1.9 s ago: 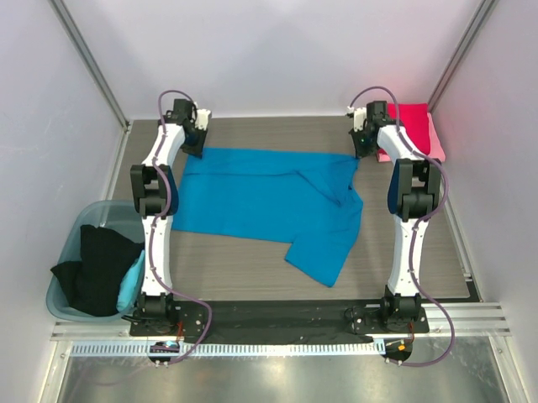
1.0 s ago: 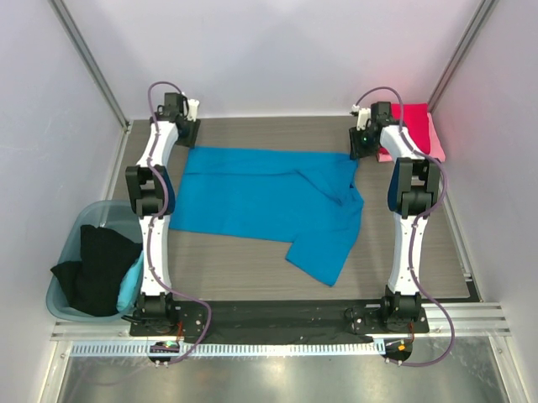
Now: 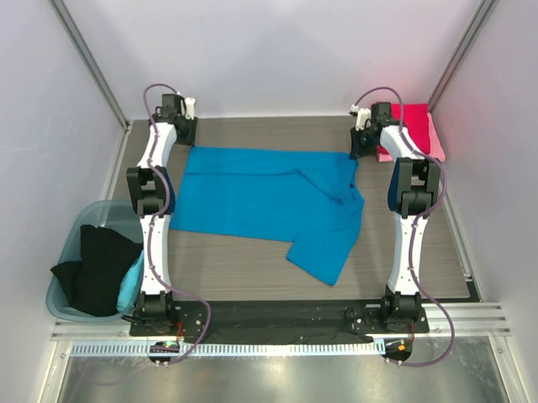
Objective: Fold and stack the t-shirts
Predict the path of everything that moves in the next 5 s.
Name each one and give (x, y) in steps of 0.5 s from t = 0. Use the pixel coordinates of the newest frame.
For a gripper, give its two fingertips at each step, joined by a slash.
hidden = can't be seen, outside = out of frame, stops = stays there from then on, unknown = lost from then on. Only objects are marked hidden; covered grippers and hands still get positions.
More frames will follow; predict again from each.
blue t-shirt: (277, 204) (277, 204) (277, 204) (277, 204) (277, 204) (277, 204) (277, 204) (277, 204) (273, 194) (283, 149) (281, 140)
robot's left gripper: (186, 144)/(194, 145) (188, 144)/(196, 145) (190, 146)/(197, 146) (194, 139)/(203, 140) (193, 141)/(201, 142) (192, 144)/(199, 145) (192, 148)/(196, 149) (195, 150)/(195, 150) (188, 131)/(188, 131) (167, 97)/(167, 97) (150, 89)/(150, 89)
robot's right gripper: (350, 158)/(352, 158) (350, 158)/(352, 158) (350, 158)/(351, 158) (350, 158)/(351, 158) (350, 158)/(351, 158) (350, 158)/(351, 158) (349, 158)/(351, 158) (348, 157)/(348, 157) (352, 143)/(352, 143) (375, 104)/(375, 104) (391, 104)/(392, 104)

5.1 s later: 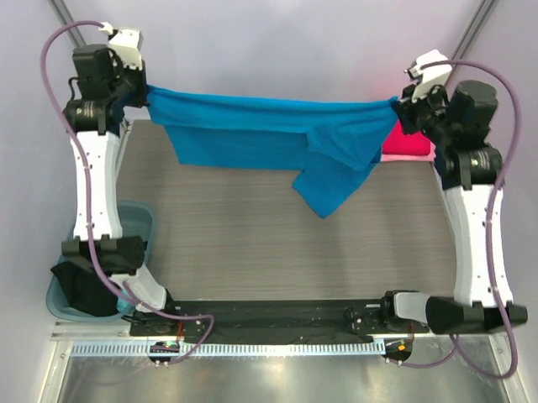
blue t-shirt: (280, 139) (285, 169) (291, 217) (287, 215) (280, 204) (279, 184) (281, 177) (282, 174) (282, 174) (282, 174) (278, 184)
robot's left gripper: (147, 88)/(147, 88) (122, 120)/(122, 120) (121, 131)/(121, 131) (171, 173)/(171, 173) (182, 160)/(182, 160) (185, 148)/(185, 148) (183, 125)/(196, 128) (184, 130)/(194, 133) (201, 197)/(205, 198) (201, 201)/(204, 202) (195, 210)/(199, 212)
robot's right gripper: (396, 103)/(397, 102) (438, 127)/(438, 127) (441, 152)/(441, 152) (372, 157)/(372, 157) (352, 144)/(353, 144) (346, 128)/(347, 128) (341, 116)/(352, 112) (345, 119)/(362, 111) (340, 189)/(350, 183) (345, 218)/(353, 212) (349, 234)/(356, 227)

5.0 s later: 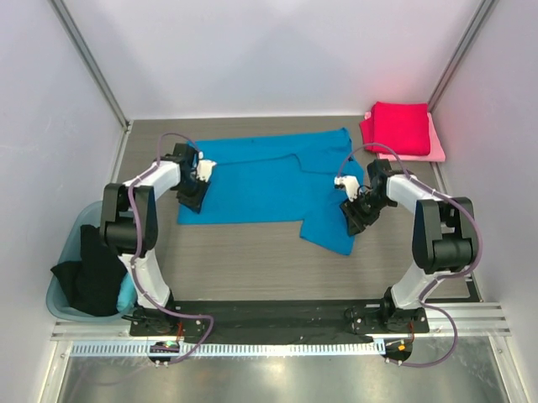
robot's left gripper: (195, 210)/(199, 212) (190, 180)/(197, 183) (191, 201)/(197, 204) (183, 207)/(189, 211) (182, 204)/(188, 208) (169, 209)/(176, 214) (168, 219)/(175, 223) (171, 221)/(179, 224) (169, 213)/(177, 216) (174, 222)/(182, 225) (181, 226)/(181, 226)
robot's right gripper: (349, 234)/(356, 227) (350, 197)/(357, 186) (334, 175)/(340, 165) (349, 252)/(348, 237) (348, 262)/(346, 249) (346, 253)/(346, 253) stops

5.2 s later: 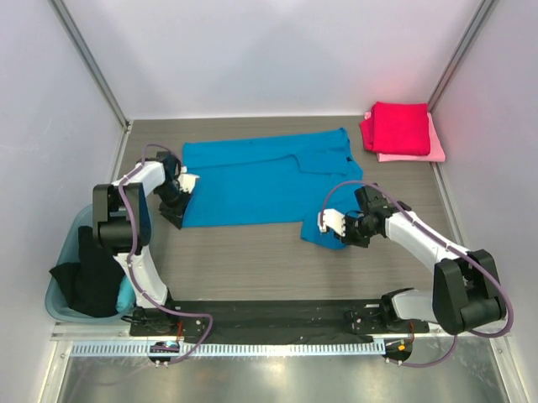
blue t-shirt: (277, 184) (273, 176) (272, 170) (272, 165) (272, 163) (272, 164) (272, 164) (272, 164) (272, 166) (272, 175) (274, 185)
robot's left gripper: (181, 228)/(181, 228) (181, 204)/(181, 204) (182, 190)/(182, 190) (183, 172)/(183, 172) (182, 172)/(183, 172) (175, 160)/(182, 162) (191, 180)/(197, 182) (193, 189)/(199, 191) (192, 190)/(197, 192) (189, 205)/(194, 207) (221, 137)/(228, 141)
robot's right gripper: (346, 242)/(346, 242) (347, 189)/(347, 189) (352, 154)/(352, 154) (345, 127)/(345, 127) (339, 118)/(339, 118) (348, 128)/(356, 120) (363, 169)/(372, 161) (356, 172)/(366, 166) (359, 179)/(360, 178) (364, 206)/(364, 205) (368, 177)/(377, 170)

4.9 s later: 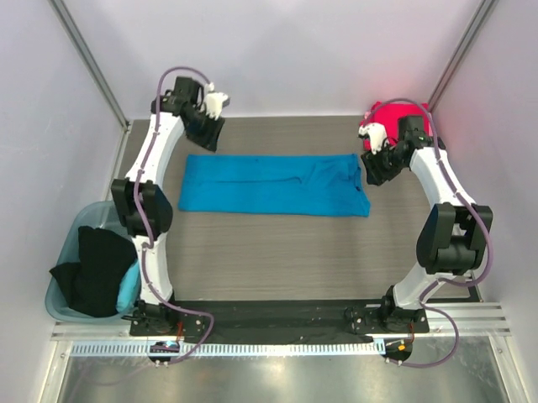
robot's left gripper: (210, 147)/(217, 151) (271, 156)/(276, 158) (310, 149)/(315, 151) (306, 158)/(313, 160) (307, 160)/(312, 162) (309, 166)/(313, 167) (310, 169)/(313, 169) (312, 170)/(313, 170) (310, 167)/(311, 167) (306, 165)/(306, 165) (298, 161)/(303, 162)
robot's right gripper: (368, 182)/(377, 176) (361, 179)/(369, 174) (357, 188)/(364, 183) (355, 197)/(363, 192) (355, 199)/(362, 194) (355, 199)/(362, 194) (355, 199)/(362, 194) stops

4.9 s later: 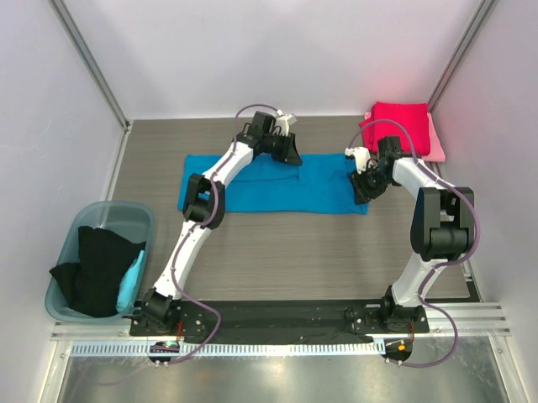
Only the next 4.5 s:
blue t-shirt: (272, 183) (272, 183) (272, 183) (273, 183) (275, 175) (276, 173) (276, 173) (276, 174) (275, 191) (273, 204)
robot's left gripper: (299, 162)/(303, 163) (265, 133)/(270, 137) (212, 207)/(212, 207) (205, 208)/(205, 208) (205, 214)/(206, 214) (203, 202)/(208, 207) (194, 213)/(198, 218) (195, 216)/(195, 216) (223, 262)/(223, 262) (260, 278)/(260, 278)
robot's right gripper: (356, 203)/(362, 198) (355, 188)/(363, 184) (346, 167)/(353, 164) (342, 168)/(348, 166) (337, 148)/(342, 146) (333, 143)/(337, 140) (332, 142)/(337, 139) (332, 143)/(337, 139) (321, 145)/(325, 141) (291, 139)/(297, 134)

